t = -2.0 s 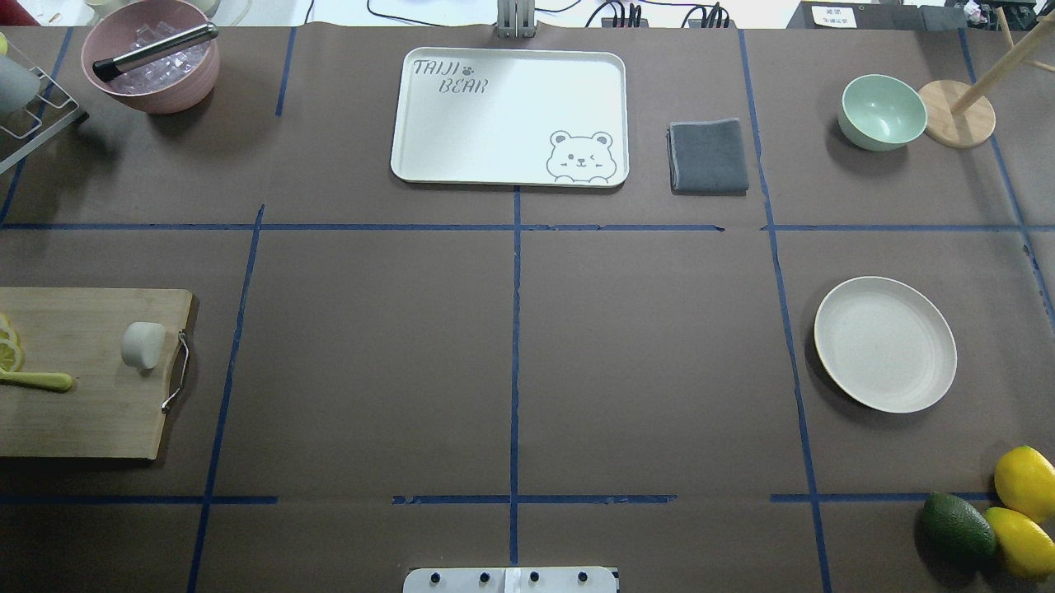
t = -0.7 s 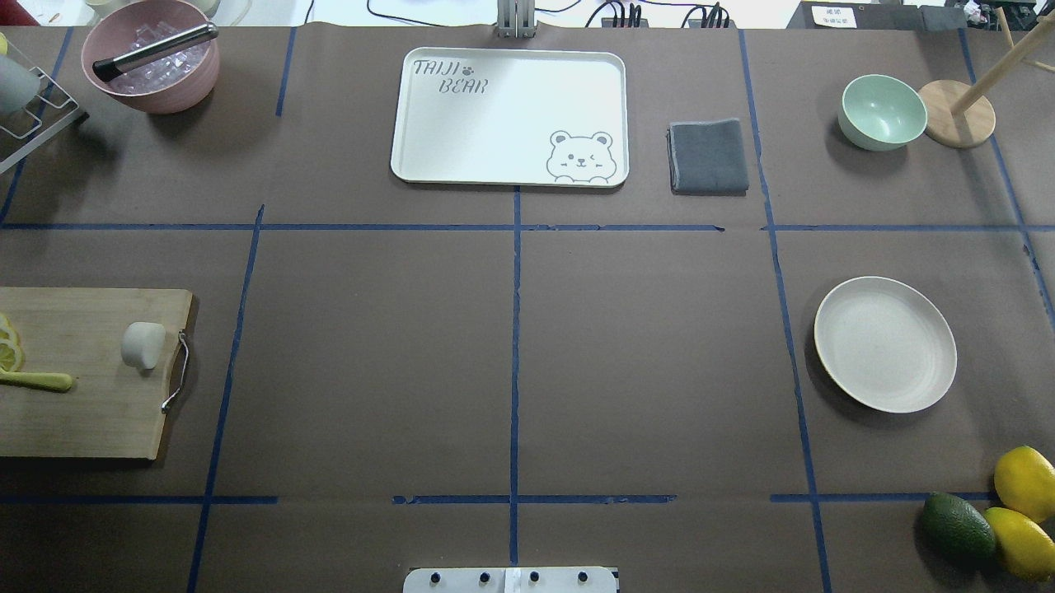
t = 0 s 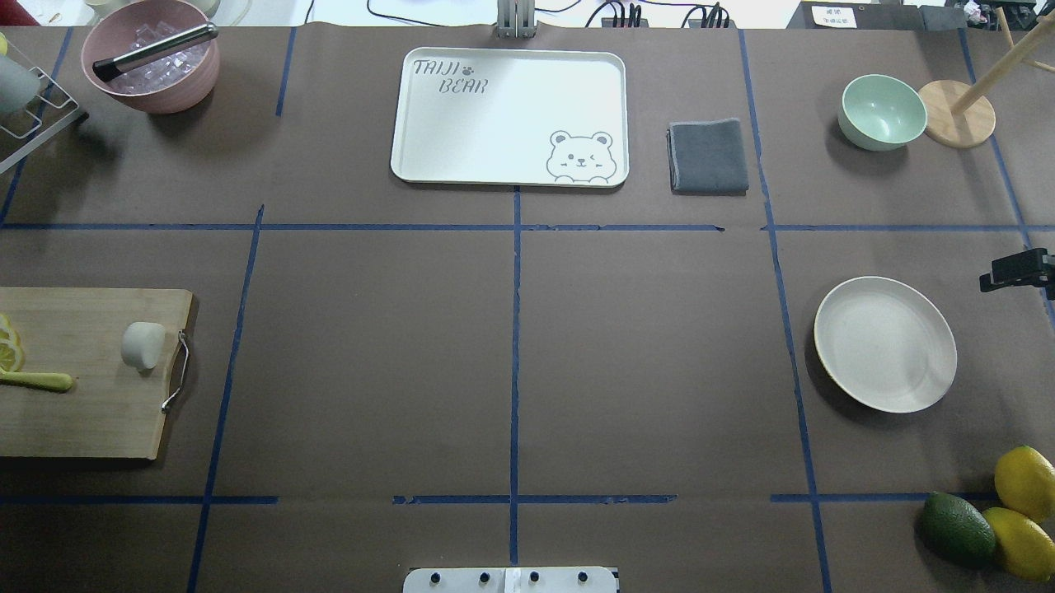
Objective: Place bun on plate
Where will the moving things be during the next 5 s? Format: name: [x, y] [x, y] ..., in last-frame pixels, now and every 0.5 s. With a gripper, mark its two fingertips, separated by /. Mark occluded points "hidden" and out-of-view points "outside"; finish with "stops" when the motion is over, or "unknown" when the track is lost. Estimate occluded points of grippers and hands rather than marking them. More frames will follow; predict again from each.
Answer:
white round plate: [885, 344] [885, 344] [885, 344] [885, 344] [877, 340] [847, 323] [734, 290] [608, 300] [541, 329] [532, 344] [523, 358]
robot's left gripper: outside outside outside outside outside outside outside outside outside outside/[2, 219] [14, 236]/[78, 237]
robot's right gripper: [987, 285]/[1048, 292] [939, 319]/[996, 326] [927, 337]/[981, 341] [929, 341]/[973, 346] [944, 343]/[948, 343] [922, 327]/[925, 327] [811, 284]/[813, 285] [661, 304]/[663, 305] [603, 356]/[605, 357] [588, 365]/[595, 367] [575, 336]/[622, 349]

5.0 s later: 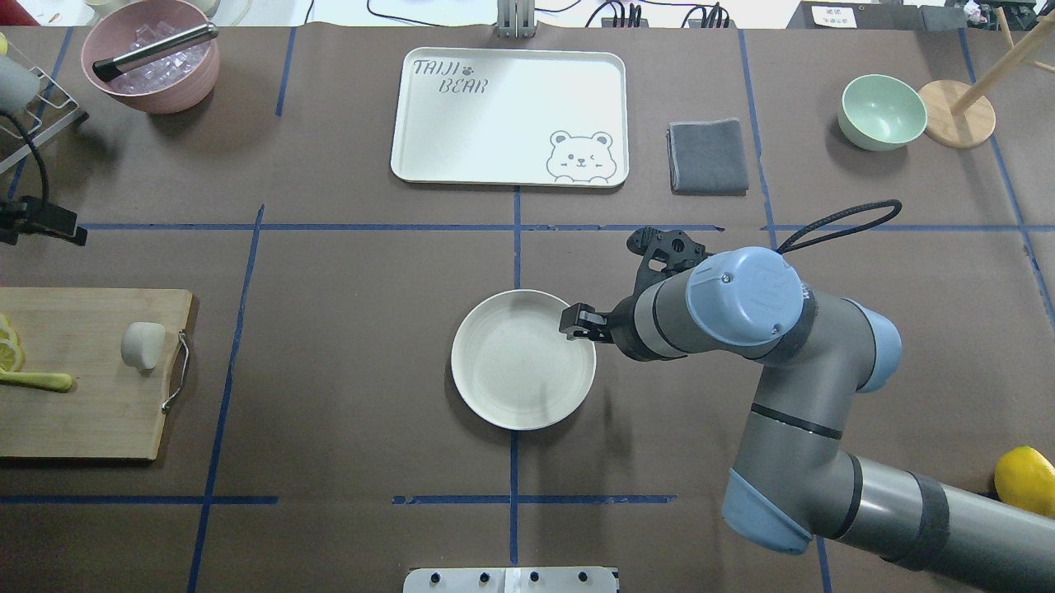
white steamed bun: [143, 344] [143, 344] [143, 344] [143, 344] [143, 344] [145, 340] [183, 321] [292, 305] hidden hidden hidden
robot's left gripper: [18, 238]/[82, 239] [77, 292]/[141, 292] [111, 334]/[172, 334] [118, 346]/[172, 347] [123, 350]/[161, 350] [136, 348]/[151, 348] [155, 333]/[170, 333] [280, 303]/[298, 302] [436, 348]/[454, 345] [503, 358]/[520, 356] [508, 362]/[530, 359]
robot's right gripper: [575, 333]/[626, 347] [626, 288]/[691, 302] [681, 259]/[751, 264] [711, 243]/[782, 247] [719, 237]/[790, 241] [726, 233]/[797, 237] [754, 224]/[825, 227] [841, 218]/[913, 215] [993, 215]/outside outside outside

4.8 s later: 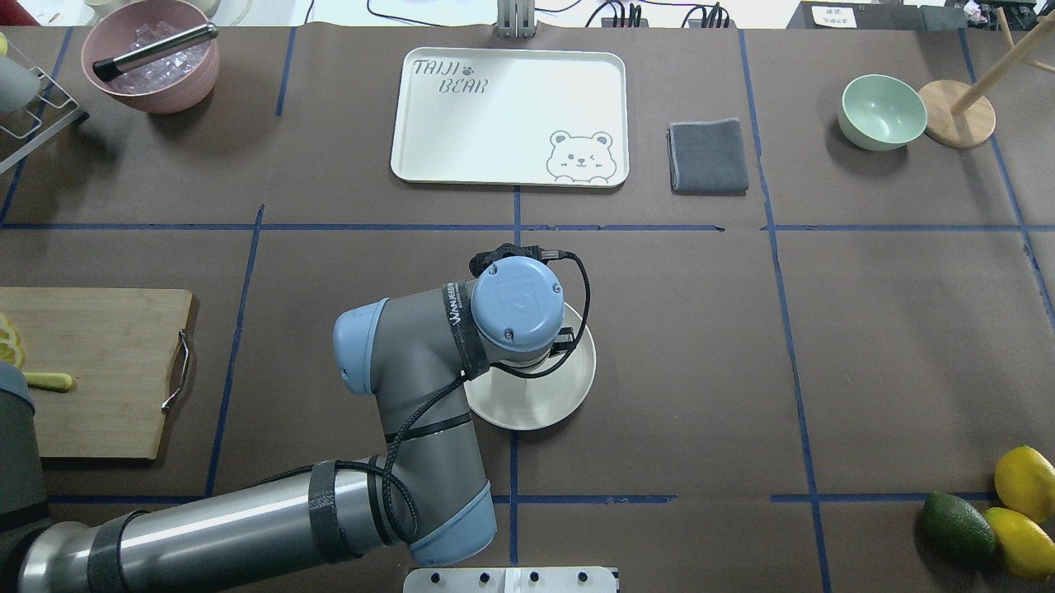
robot's left gripper: [510, 360]/[528, 357] [500, 362]/[535, 359] [460, 321]/[526, 316] [300, 230]/[372, 233] [87, 148]/[165, 160] outside outside outside outside stops

